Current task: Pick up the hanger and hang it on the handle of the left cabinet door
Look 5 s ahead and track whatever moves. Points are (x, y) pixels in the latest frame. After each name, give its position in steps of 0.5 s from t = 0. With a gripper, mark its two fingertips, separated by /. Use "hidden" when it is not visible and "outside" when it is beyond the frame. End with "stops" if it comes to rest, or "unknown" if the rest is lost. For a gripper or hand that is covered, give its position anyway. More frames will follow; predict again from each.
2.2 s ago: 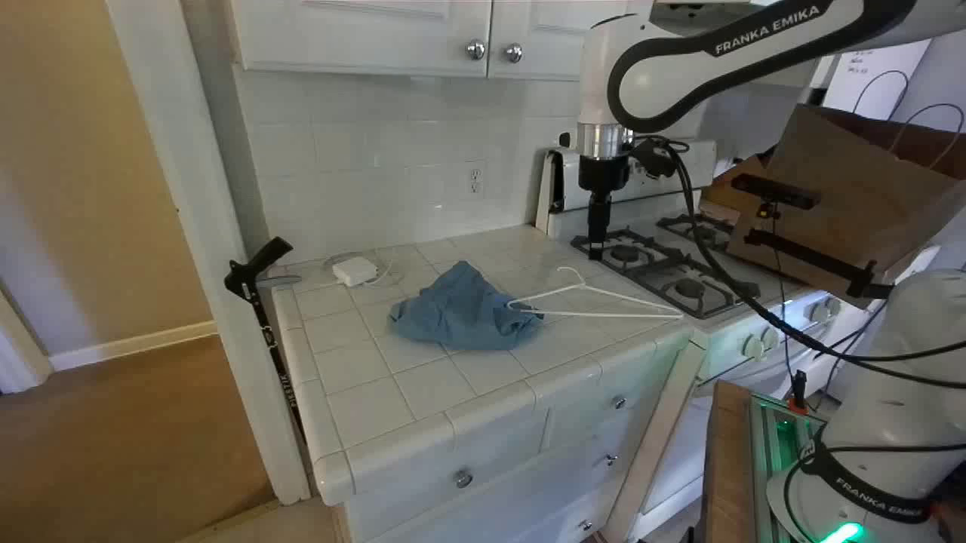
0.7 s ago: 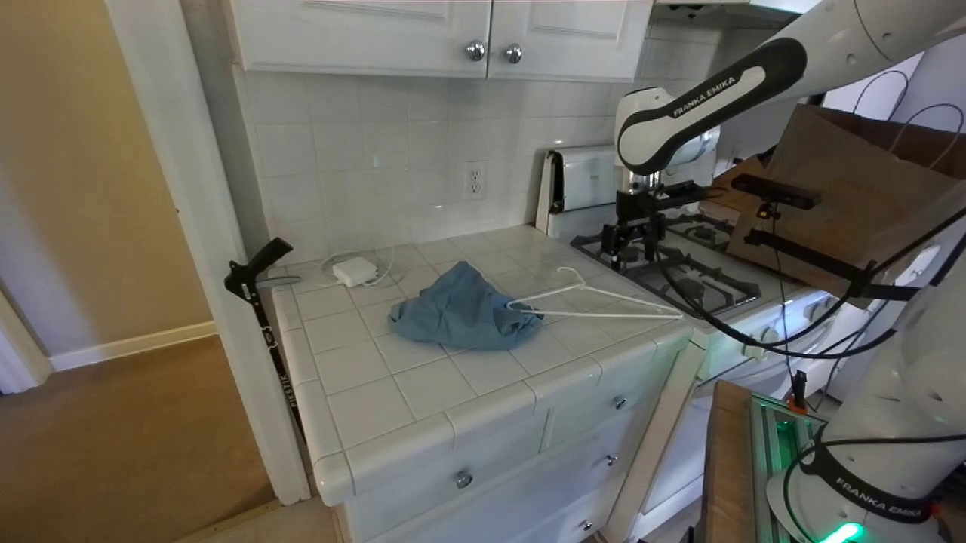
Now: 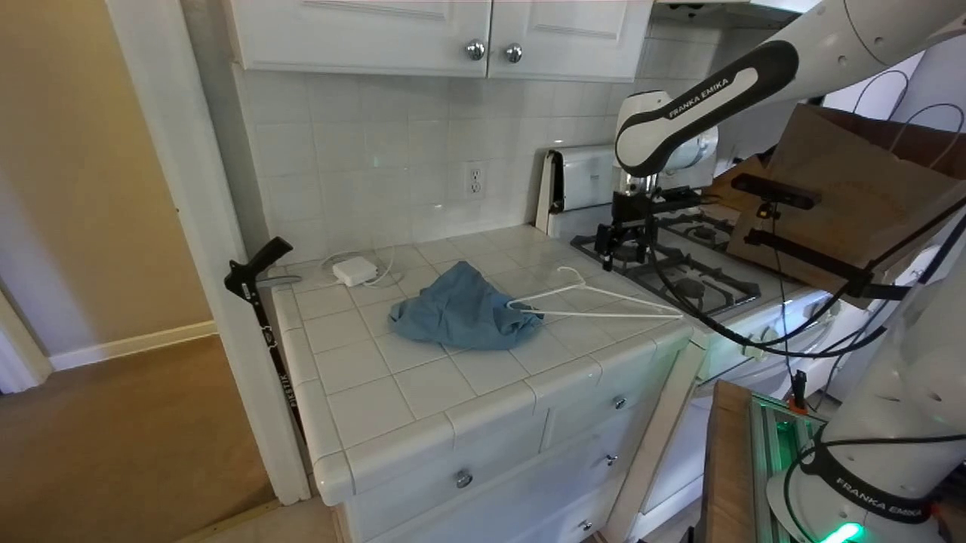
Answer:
gripper: (640, 262)/(609, 270) (621, 266)/(602, 273) (613, 273)/(603, 286) (610, 279)/(602, 294) (600, 284)/(595, 296) (599, 290)/(598, 295) (600, 286)/(598, 294) (601, 282)/(599, 294) (604, 291)/(603, 297) stops

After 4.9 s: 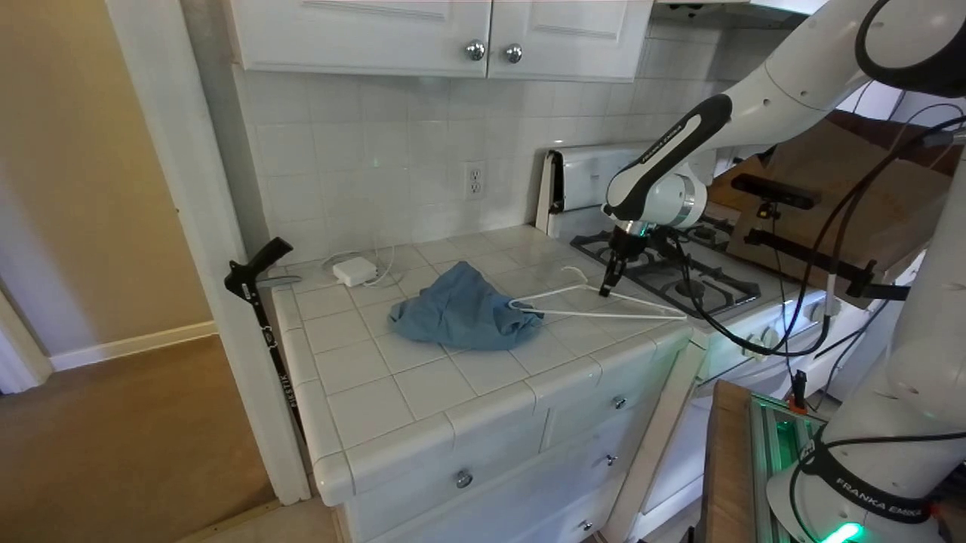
white plastic hanger: (595, 300) (588, 283) (583, 265) (577, 241) (562, 219) (545, 207) (527, 196) (508, 180) (490, 167) (474, 155) (466, 142)
gripper: (604, 293)/(604, 294) (600, 276)/(599, 277) (599, 256)/(599, 258) (594, 225)/(593, 227) (580, 196)/(580, 198) (578, 187)/(577, 190) (557, 180)/(555, 184) (539, 162)/(537, 165) (525, 150)/(523, 153) (512, 137)/(510, 140) (507, 124)/(505, 128)

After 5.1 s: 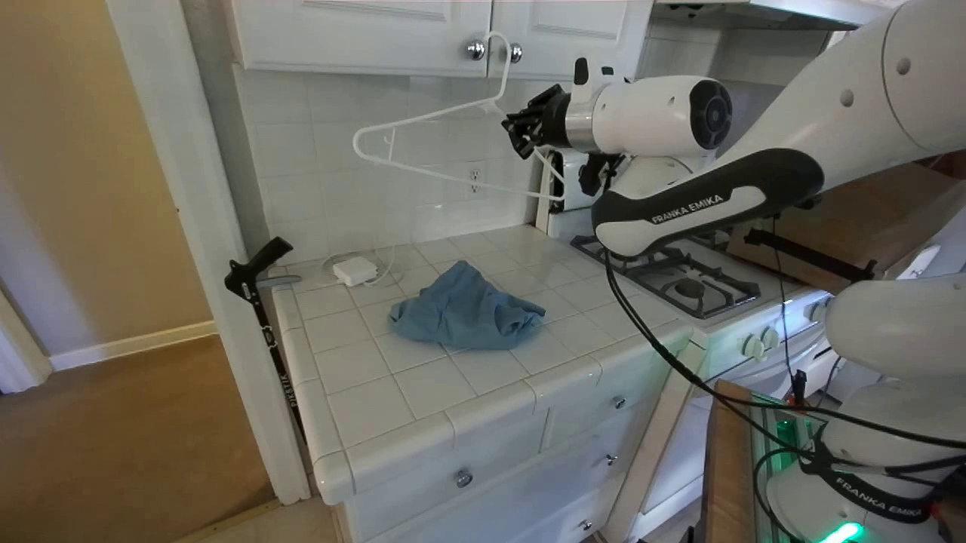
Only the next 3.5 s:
white plastic hanger: (465, 140) (453, 142) (448, 147) (452, 150) (459, 142) (439, 148) (452, 149) (465, 150)
gripper: (506, 122)/(504, 126) (495, 120)/(492, 124) (485, 129)/(483, 132) (487, 129)/(482, 136) (498, 117)/(481, 147) (521, 145)/(503, 182) (538, 173)/(527, 201) (565, 170)/(555, 188)

